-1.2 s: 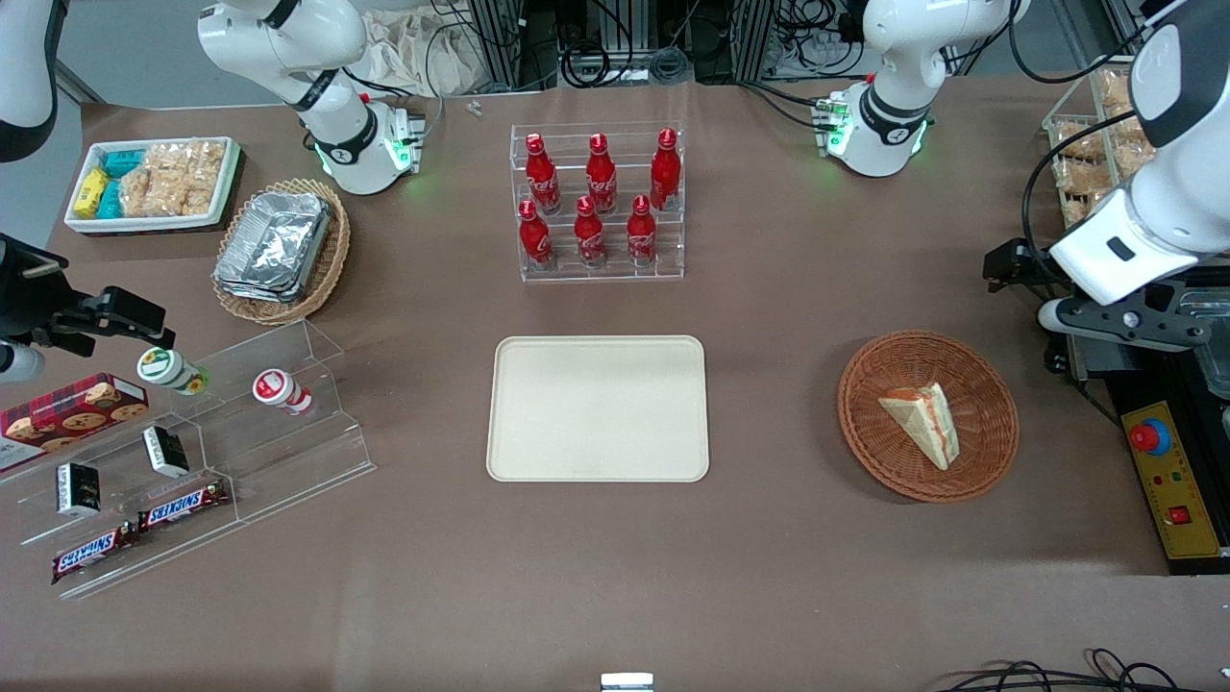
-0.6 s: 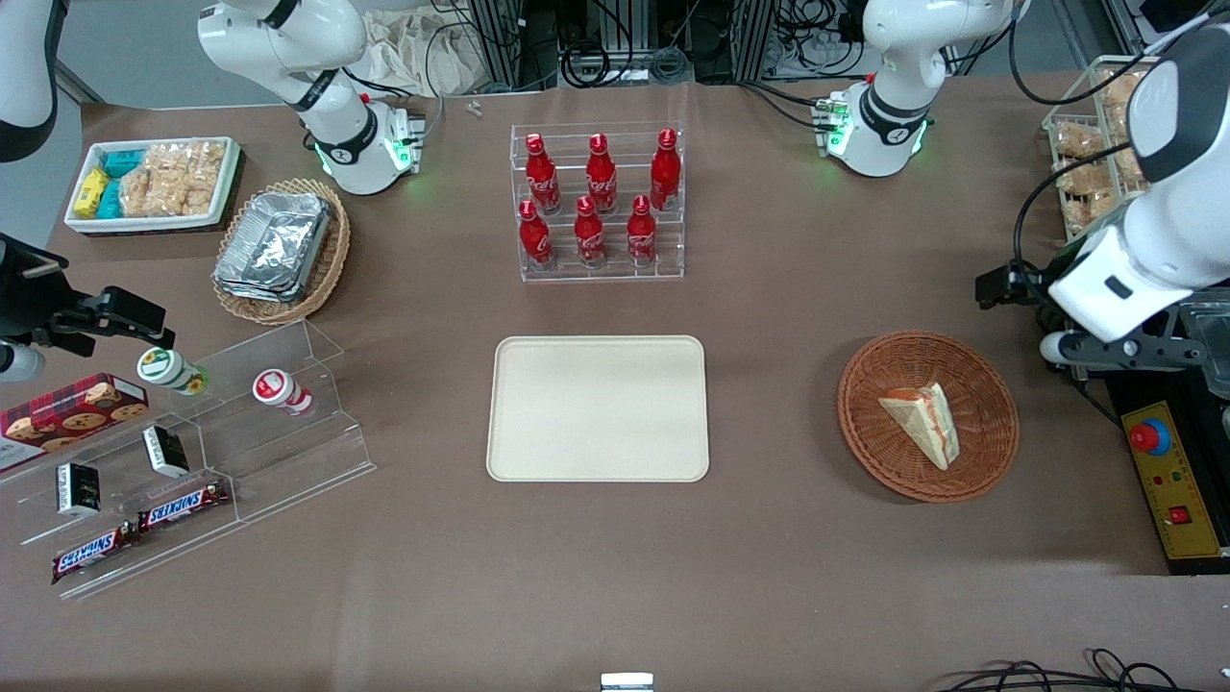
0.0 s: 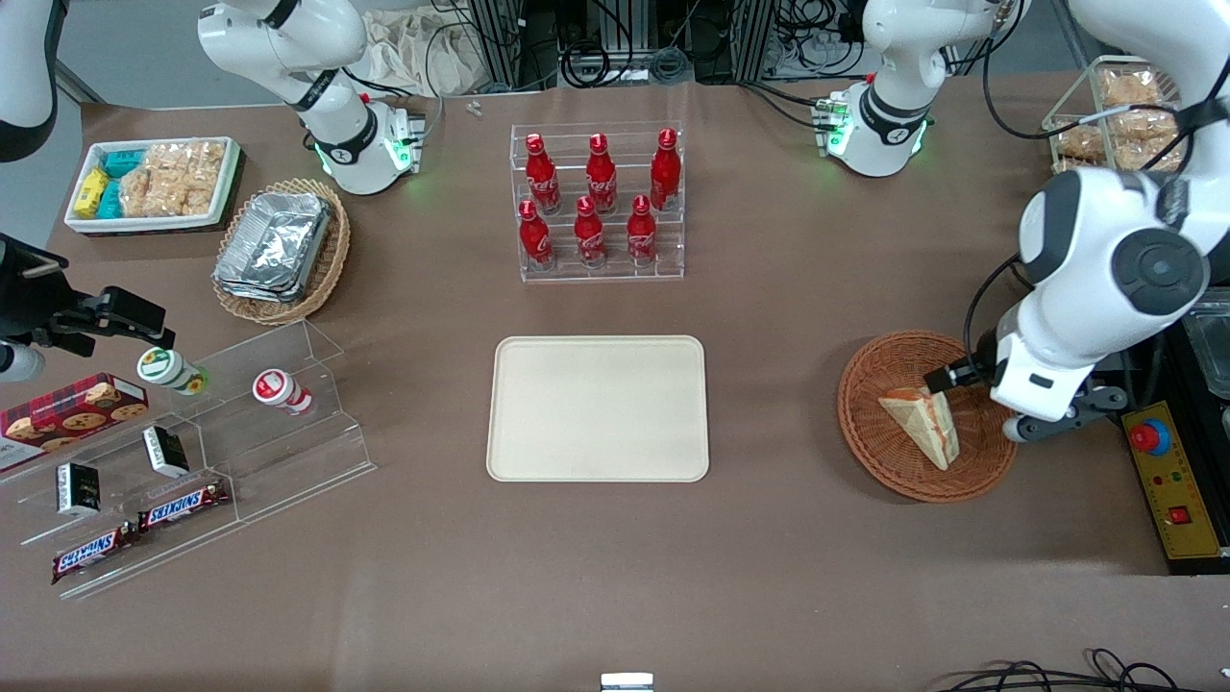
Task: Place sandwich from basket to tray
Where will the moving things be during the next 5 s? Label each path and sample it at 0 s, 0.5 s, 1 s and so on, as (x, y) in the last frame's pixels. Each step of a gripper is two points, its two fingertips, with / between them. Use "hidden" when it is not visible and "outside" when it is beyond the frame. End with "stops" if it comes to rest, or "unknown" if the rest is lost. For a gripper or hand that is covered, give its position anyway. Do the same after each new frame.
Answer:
wrapped triangular sandwich: (924, 421) (924, 421) (924, 421) (924, 421) (929, 410) (935, 391) (895, 368) (832, 344) hidden hidden hidden
gripper: (940, 394)/(998, 372) (922, 426)/(966, 391) (923, 430)/(965, 396) (916, 434)/(956, 403) (923, 431)/(940, 417) (961, 417)/(970, 409) (933, 354)/(945, 347) (824, 350)/(837, 347) (717, 387)/(729, 386) (683, 401)/(694, 400) (676, 410)/(684, 410)

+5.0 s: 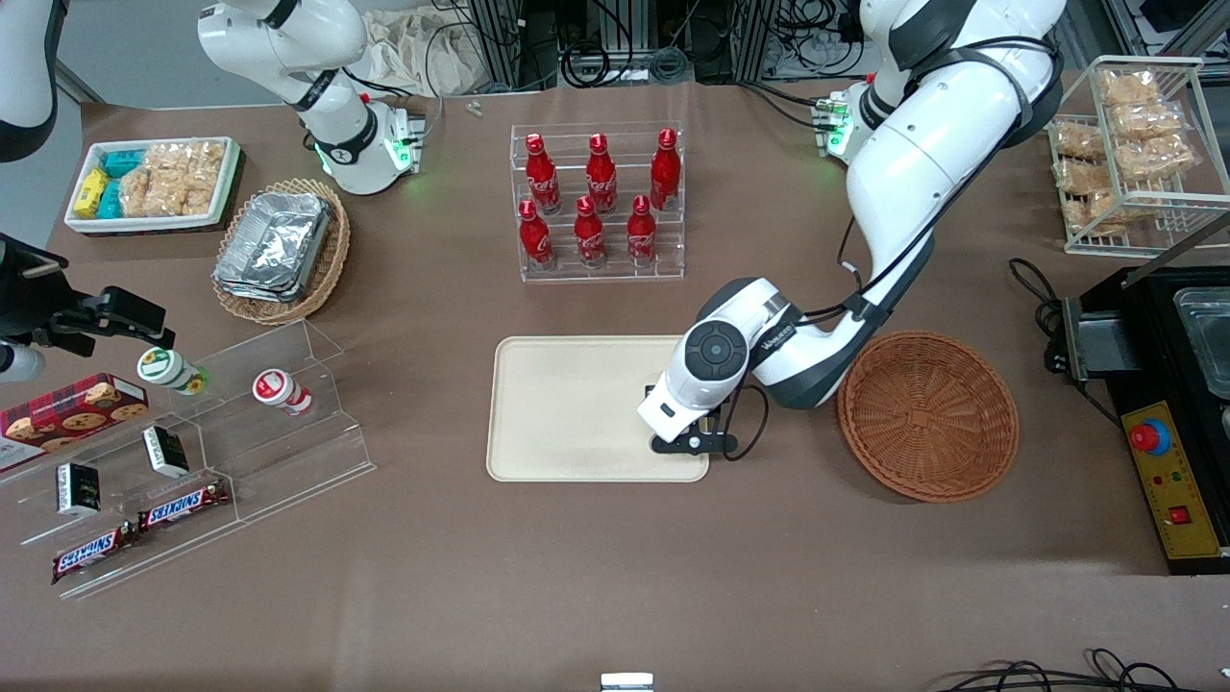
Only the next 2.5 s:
gripper: (676, 410)/(685, 410) (660, 423)/(696, 421) (699, 416)/(757, 404) (811, 395)/(873, 374) (903, 367)/(970, 352) (999, 301)/(1072, 302)

